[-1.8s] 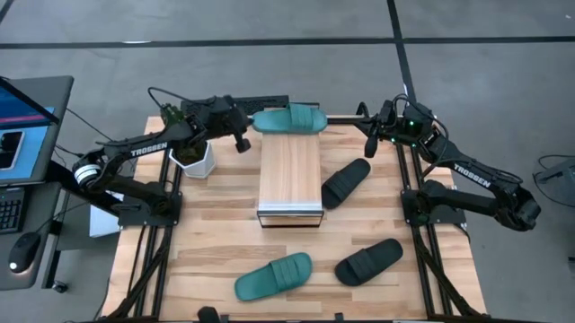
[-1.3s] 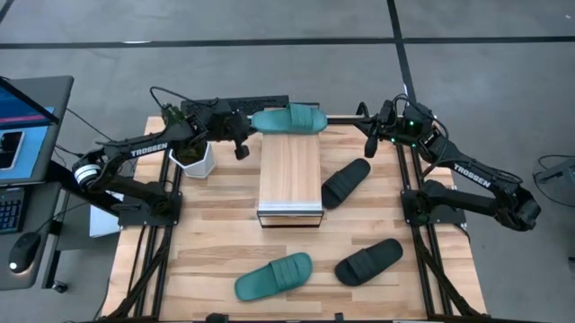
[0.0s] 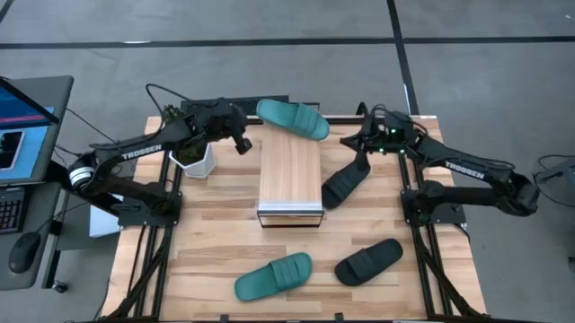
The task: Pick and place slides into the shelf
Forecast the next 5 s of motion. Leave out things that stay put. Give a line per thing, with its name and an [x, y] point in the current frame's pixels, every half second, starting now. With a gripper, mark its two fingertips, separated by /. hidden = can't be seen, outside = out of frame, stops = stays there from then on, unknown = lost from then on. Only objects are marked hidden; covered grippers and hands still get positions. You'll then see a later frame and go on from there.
robot's left gripper: [250, 122]/[250, 122] [252, 125]/[252, 125] [253, 127]/[253, 127] [254, 128]/[254, 128] [240, 133]/[240, 133] [229, 187]/[229, 187] [242, 236]/[242, 236] [267, 270]/[267, 270] [269, 282]/[269, 282] [263, 280]/[263, 280] [242, 298]/[243, 300]
robot's right gripper: [340, 142]/[340, 142] [328, 144]/[328, 144] [323, 140]/[323, 140] [324, 137]/[324, 137] [347, 127]/[347, 127] [357, 139]/[357, 139] [358, 159]/[358, 159] [374, 165]/[374, 165] [388, 168]/[388, 168] [391, 172]/[391, 172] [391, 172]/[391, 172]

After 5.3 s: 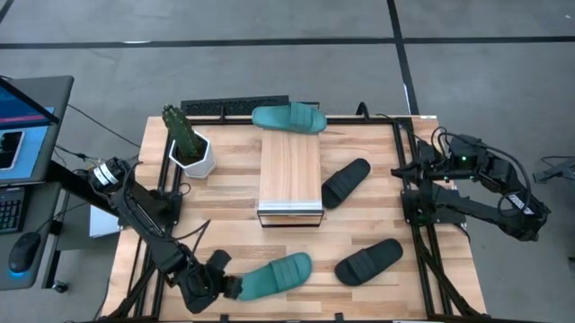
green slide: [274, 276] [274, 276] [275, 277] [276, 277] [278, 276] [278, 276] [279, 277] [287, 283] [291, 282] [281, 240] [279, 193]
robot's left gripper: [237, 289]/[242, 291] [239, 303]/[248, 304] [236, 295]/[245, 296] [234, 282]/[243, 283] [236, 280]/[246, 281] [234, 280]/[244, 281] [244, 282]/[245, 282] [251, 294]/[251, 295] [251, 289]/[252, 290] [237, 243]/[237, 243] [232, 190]/[232, 190]

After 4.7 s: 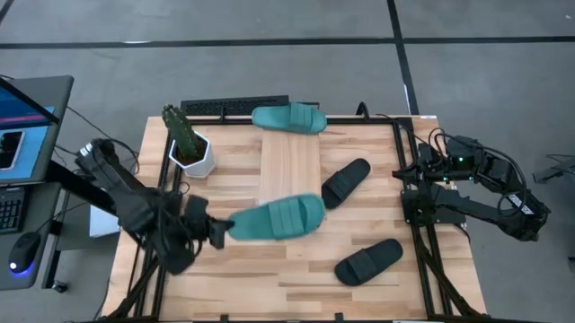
green slide: [277, 218] [280, 177] [288, 166] [296, 155] [296, 150] [296, 149] [292, 146] [292, 146] [291, 141] stops
robot's left gripper: [234, 222]/[234, 222] [236, 177]/[237, 177] [248, 157]/[248, 157] [258, 149]/[258, 149] [254, 139]/[255, 139] [260, 146]/[261, 146] [255, 143]/[256, 143] [258, 141]/[258, 141] [256, 133]/[257, 133] stops

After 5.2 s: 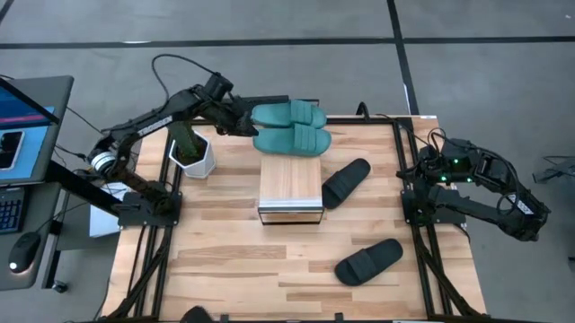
robot's left gripper: [253, 136]/[259, 135] [226, 118]/[230, 121] [207, 131]/[212, 134] [235, 160]/[235, 160] [255, 171]/[255, 171] [253, 158]/[253, 158] [257, 157]/[257, 157] [254, 145]/[254, 145] [254, 144]/[254, 144] [255, 146]/[255, 146] [254, 135]/[254, 135]
robot's right gripper: [396, 175]/[396, 175] [392, 167]/[392, 167] [372, 165]/[372, 165] [341, 167]/[341, 167] [343, 162]/[343, 162] [349, 160]/[349, 160] stops

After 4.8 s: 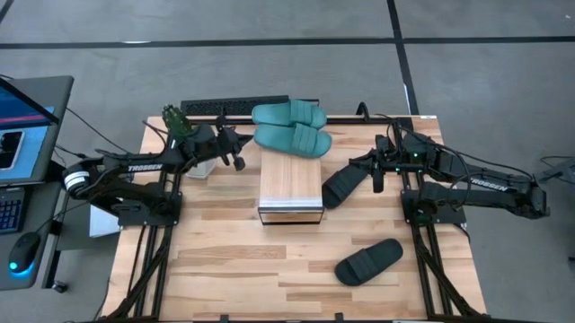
robot's left gripper: [254, 136]/[254, 136] [252, 141]/[252, 141] [245, 140]/[246, 140] [245, 142]/[245, 142] [245, 143]/[245, 143] [246, 146]/[246, 146] [249, 155]/[249, 155] [252, 161]/[252, 161] [251, 162]/[251, 162] [251, 167]/[251, 167] [252, 167]/[252, 167]
robot's right gripper: [349, 162]/[349, 162] [347, 167]/[347, 167] [330, 174]/[330, 174] [324, 167]/[324, 167] [318, 153]/[318, 153] [320, 150]/[320, 150] [336, 154]/[336, 154] [367, 160]/[367, 160] [374, 158]/[374, 158] [364, 169]/[370, 164] [357, 173]/[365, 167]

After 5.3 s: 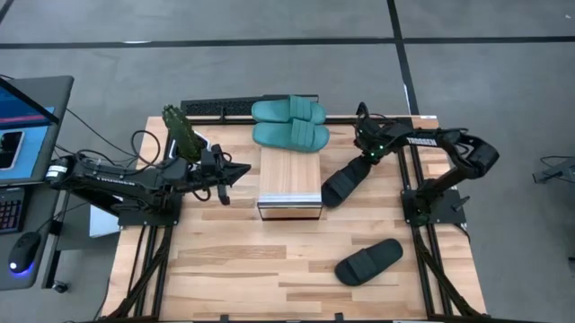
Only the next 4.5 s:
black slide: [346, 182] [356, 184] [366, 186] [370, 182] [360, 163] [326, 137] [297, 157] [291, 166] [289, 168] [291, 161]
robot's left gripper: [251, 166]/[251, 166] [252, 166]/[252, 166] [251, 166]/[251, 166] [253, 168]/[253, 168] [247, 156]/[247, 156] [211, 137]/[211, 137] [195, 132]/[195, 132] stops
robot's right gripper: [358, 171]/[360, 170] [365, 170]/[366, 169] [382, 170]/[383, 170] [397, 164]/[397, 164] [386, 152]/[386, 152] [356, 135]/[356, 135] [326, 159]/[326, 159] [326, 165]/[326, 166] [321, 165]/[321, 165] [322, 159]/[322, 159]

